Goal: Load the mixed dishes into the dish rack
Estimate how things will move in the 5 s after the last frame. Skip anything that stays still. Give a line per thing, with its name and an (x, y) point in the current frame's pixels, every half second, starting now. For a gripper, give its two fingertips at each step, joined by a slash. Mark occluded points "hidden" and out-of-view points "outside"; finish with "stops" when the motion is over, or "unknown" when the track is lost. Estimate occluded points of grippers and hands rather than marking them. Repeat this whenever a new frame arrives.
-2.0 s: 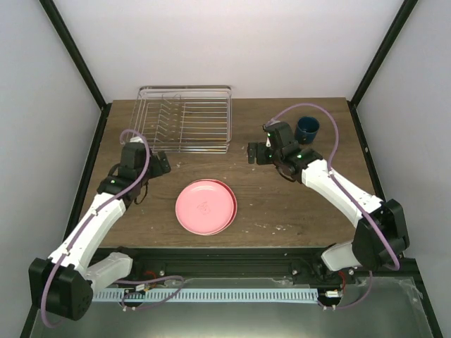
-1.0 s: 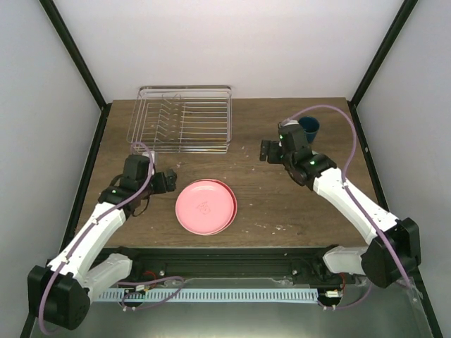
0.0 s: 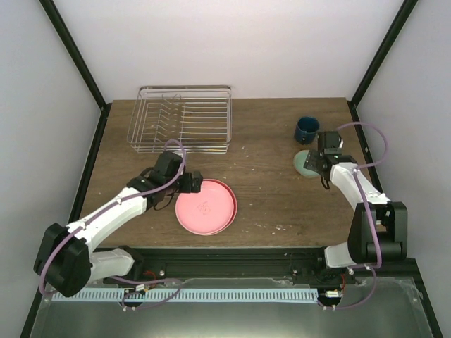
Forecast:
light green bowl: (308, 163) (308, 163) (302, 164) (300, 166) (297, 168) (282, 168) (269, 167) (264, 164) stops
robot's left gripper: (178, 177)/(202, 179) (180, 173)/(204, 174) (180, 171)/(205, 172) (208, 169)/(231, 183) (207, 166)/(230, 182) (204, 165)/(227, 181) (202, 167)/(225, 182) (201, 167)/(224, 182) (202, 167)/(225, 183) (230, 157)/(247, 179) (260, 149)/(270, 175)
robot's right gripper: (312, 161)/(332, 168) (314, 170)/(329, 176) (315, 168)/(317, 169) (313, 170)/(314, 171) (310, 171)/(312, 171) (288, 170)/(290, 170) (278, 168)/(280, 168) (272, 162)/(278, 164) (274, 161)/(282, 162) (295, 150)/(309, 154) (309, 148)/(324, 154)

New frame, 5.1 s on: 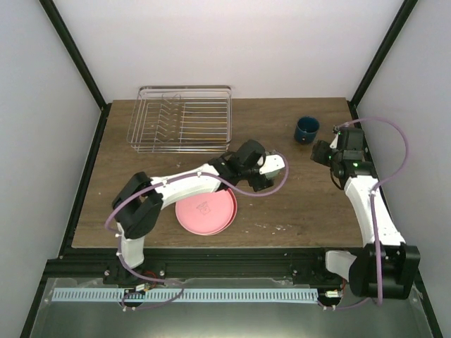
light green bowl: (264, 164) hidden hidden hidden hidden (224, 142) (225, 160) stops
robot's left gripper: (263, 153)/(272, 178) (266, 163)/(272, 186) (265, 168)/(270, 184) (267, 174)/(267, 177) (258, 163)/(259, 165) (231, 146)/(232, 147) (230, 159)/(230, 160) (227, 161)/(228, 162) stops
robot's right gripper: (315, 147)/(330, 153) (321, 147)/(339, 153) (322, 147)/(340, 153) (321, 147)/(339, 153) (307, 150)/(322, 154) (281, 156)/(289, 154) (259, 167)/(263, 161) (242, 166)/(246, 160) (231, 169)/(234, 163) (228, 169)/(230, 164) (227, 168)/(228, 163)

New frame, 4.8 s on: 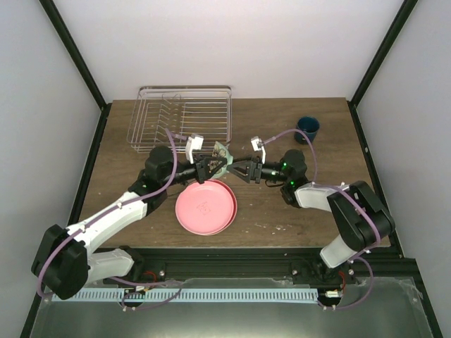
light green bowl: (221, 160) (221, 158) (221, 157) (219, 156) (218, 158) (219, 159) (220, 160) (222, 161) (223, 154) (218, 128) (211, 111)
robot's left gripper: (225, 159)/(227, 160) (226, 157)/(227, 158) (226, 155)/(227, 156) (226, 155)/(229, 156) (224, 156)/(230, 159) (217, 159)/(225, 162) (218, 159)/(224, 161) (211, 162)/(224, 164) (188, 158)/(207, 159) (166, 158)/(187, 157) (158, 159)/(179, 158)
robot's right gripper: (227, 168)/(228, 163) (227, 166)/(228, 162) (227, 164)/(228, 160) (225, 164)/(227, 161) (224, 165)/(227, 162) (227, 163)/(230, 160) (227, 165)/(231, 163) (229, 164)/(234, 163) (231, 160)/(238, 159) (224, 131)/(232, 129) (214, 110)/(224, 109)

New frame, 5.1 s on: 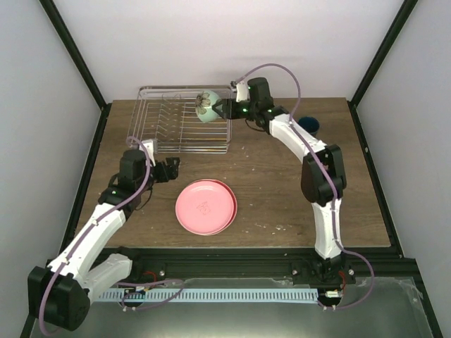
light green bowl: (209, 106) (211, 112) (211, 121) (213, 126) (211, 131) (214, 136) stops
robot's left gripper: (158, 161)/(179, 159) (160, 163)/(181, 162) (162, 165)/(182, 163) (164, 166)/(184, 164) (164, 167)/(184, 165) (165, 167)/(185, 165) (165, 167)/(185, 165) (164, 156)/(185, 154) (166, 149)/(187, 148) (176, 146)/(196, 145) (177, 146)/(196, 146)
robot's right gripper: (213, 107)/(223, 107) (214, 112)/(224, 111) (213, 120)/(224, 119) (215, 125)/(226, 123) (211, 134)/(222, 130) (212, 135)/(224, 130) (211, 135)/(225, 129) (209, 125)/(231, 117) (263, 110)/(284, 109) (308, 121)/(328, 123) (324, 123)/(340, 127)

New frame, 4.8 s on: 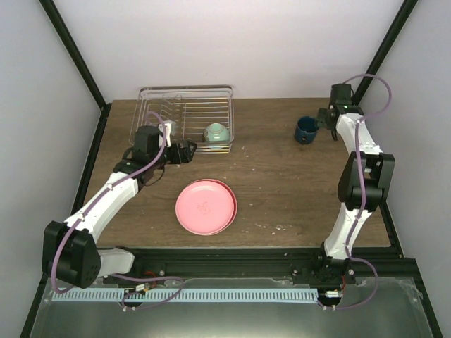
dark blue mug: (307, 130) (307, 130) (307, 130) (305, 132) (288, 137) (254, 144) hidden hidden hidden hidden hidden
robot's left gripper: (176, 145)/(196, 145) (177, 148)/(196, 147) (177, 149)/(197, 148) (178, 150)/(197, 150) (199, 152)/(219, 155) (207, 153)/(226, 154) (205, 156)/(223, 156) (206, 160)/(223, 159) (212, 161)/(221, 161) (215, 159)/(219, 159) (214, 158)/(217, 158)
robot's right gripper: (322, 121)/(340, 124) (317, 126)/(332, 130) (312, 129)/(325, 133) (314, 131)/(317, 132) (288, 135)/(290, 135) (265, 132)/(268, 132) (244, 153)/(246, 153) (240, 151)/(242, 150) (235, 154)/(238, 153) stops

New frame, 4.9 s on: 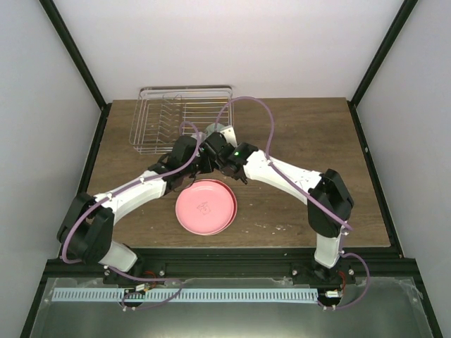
robot's left gripper: (214, 158)/(217, 158) (213, 158)/(216, 158) (212, 158)/(214, 158) (212, 159)/(213, 159) (211, 157)/(212, 157) (210, 155)/(211, 155) (208, 151)/(209, 151) (209, 149)/(210, 149) (211, 148)/(211, 148) (210, 149)/(210, 149) (211, 154)/(212, 154)
robot's right gripper: (234, 152)/(236, 151) (233, 152)/(236, 152) (228, 153)/(235, 151) (227, 153)/(236, 151) (223, 153)/(237, 150) (218, 156)/(235, 151) (219, 155)/(239, 150) (234, 161)/(248, 158) (224, 170)/(231, 167) (221, 172)/(228, 170) (223, 173)/(230, 170)

